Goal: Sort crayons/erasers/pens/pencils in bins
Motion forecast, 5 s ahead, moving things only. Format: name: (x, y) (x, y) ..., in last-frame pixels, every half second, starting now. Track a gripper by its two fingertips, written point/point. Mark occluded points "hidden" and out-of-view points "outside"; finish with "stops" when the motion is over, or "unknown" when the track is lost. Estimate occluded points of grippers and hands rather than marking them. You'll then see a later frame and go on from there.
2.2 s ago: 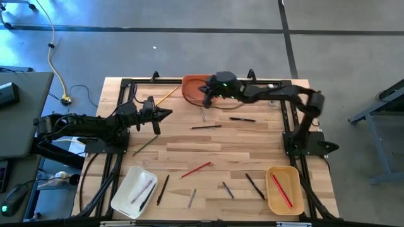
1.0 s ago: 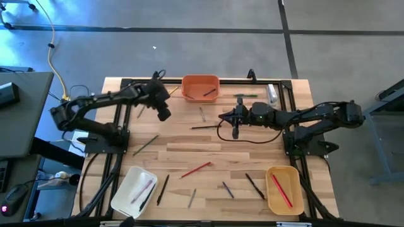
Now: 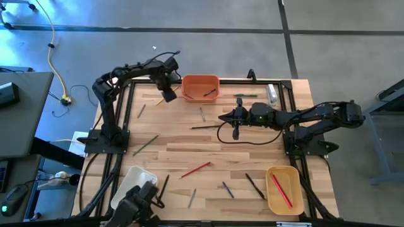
yellow pencil: (167, 96) (167, 96) (167, 93) (166, 90) (165, 88) hidden hidden (163, 97) stops
robot's left gripper: (166, 92)/(168, 95) (165, 94)/(168, 98) (166, 95)/(167, 96) (165, 93)/(165, 93) (163, 89)/(163, 89) (164, 93)/(164, 93) (164, 94)/(164, 94) (167, 91)/(167, 91) (173, 87)/(174, 89) stops

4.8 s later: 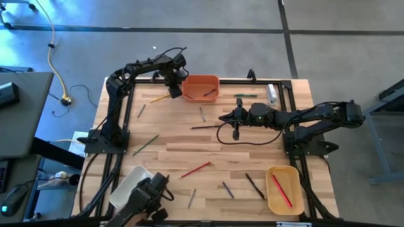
robot's left gripper: (173, 89)/(174, 92) (171, 85)/(173, 88) (154, 102)/(154, 102) (158, 89)/(158, 89) (173, 96)/(173, 96) (169, 90)/(169, 90) (172, 92)/(172, 92) (176, 95)/(176, 95) (167, 90)/(167, 90) (167, 92)/(167, 92) (169, 89)/(169, 89)
robot's right gripper: (219, 118)/(219, 118) (219, 119)/(219, 119) (219, 120)/(219, 120) (219, 119)/(219, 119) (218, 122)/(218, 122) (219, 126)/(219, 126) (225, 108)/(225, 108) (222, 94)/(222, 94) (227, 89)/(227, 89) stops

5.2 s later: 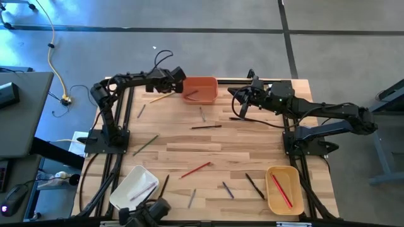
orange plastic bin: (199, 90) (199, 90) (200, 91) (201, 91) (201, 91) (203, 91) (206, 91) stops
robot's left gripper: (164, 88)/(164, 88) (161, 93)/(161, 93) (163, 99)/(163, 99) (171, 95)/(171, 95) (173, 94)/(175, 96) (182, 87)/(183, 90) (177, 89)/(177, 89) (173, 90)/(175, 95) (171, 88)/(173, 92) (173, 90)/(176, 94) (175, 90)/(177, 94)

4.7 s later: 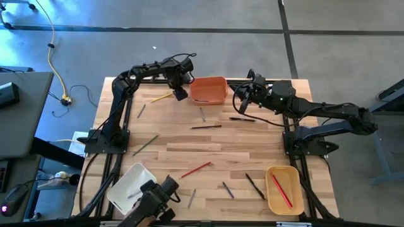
yellow pencil: (164, 96) (164, 96) (164, 96) (164, 96) (164, 96) (164, 96) (164, 96) (167, 100) (165, 100) (168, 102) (170, 112)
robot's left gripper: (174, 90)/(177, 94) (175, 90)/(177, 94) (173, 91)/(177, 94) (176, 89)/(181, 93) (175, 89)/(180, 92) (174, 91)/(179, 94) (175, 91)/(179, 93) (176, 92)/(177, 93) (175, 90)/(175, 90) (177, 91)/(177, 91) (179, 100)/(179, 100)

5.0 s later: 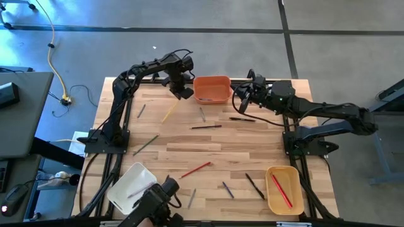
yellow pencil: (170, 112) (179, 121) (182, 130) (190, 135) (199, 140) (214, 146) (225, 149) (226, 150) (226, 150) (230, 150) (243, 158)
robot's left gripper: (179, 100)/(179, 100) (187, 109)/(187, 109) (193, 118)/(193, 118) (196, 123)/(196, 123) (206, 128)/(206, 128) (216, 128)/(216, 128) (214, 128)/(214, 128) (210, 121)/(210, 121) (187, 110)/(187, 110) (177, 100)/(177, 100) (174, 93)/(174, 93)
robot's right gripper: (230, 85)/(230, 85) (238, 87)/(238, 87) (244, 87)/(244, 87) (237, 123)/(237, 123) (238, 129)/(238, 129) (234, 133)/(234, 133) (233, 137)/(236, 136) (230, 136)/(235, 136) (227, 140)/(231, 141) (230, 139)/(230, 139) (227, 136)/(228, 136)

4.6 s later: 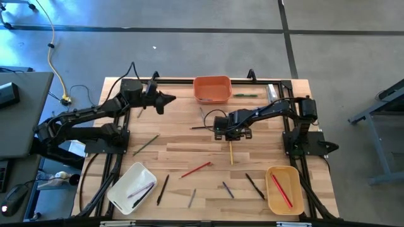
yellow pencil: (231, 150) (246, 160) (262, 170) (278, 186) (285, 195) (280, 193) stops
robot's left gripper: (176, 98)/(176, 98) (174, 93)/(174, 93) (174, 93)/(174, 93) (174, 93)/(174, 93) (174, 93)/(174, 93) (173, 100)/(173, 100) (178, 111)/(178, 111) (182, 114)/(182, 114) (183, 115)/(183, 115) (183, 117)/(183, 117) (183, 119)/(183, 119)
robot's right gripper: (230, 139)/(230, 139) (228, 137)/(228, 137) (254, 158)/(255, 158) (276, 182)/(277, 182) (274, 183)/(275, 182) (270, 182)/(271, 179) (245, 140)/(245, 140) (246, 119)/(246, 119) (249, 125)/(251, 121) (245, 118)/(246, 113) (244, 120)/(243, 114)

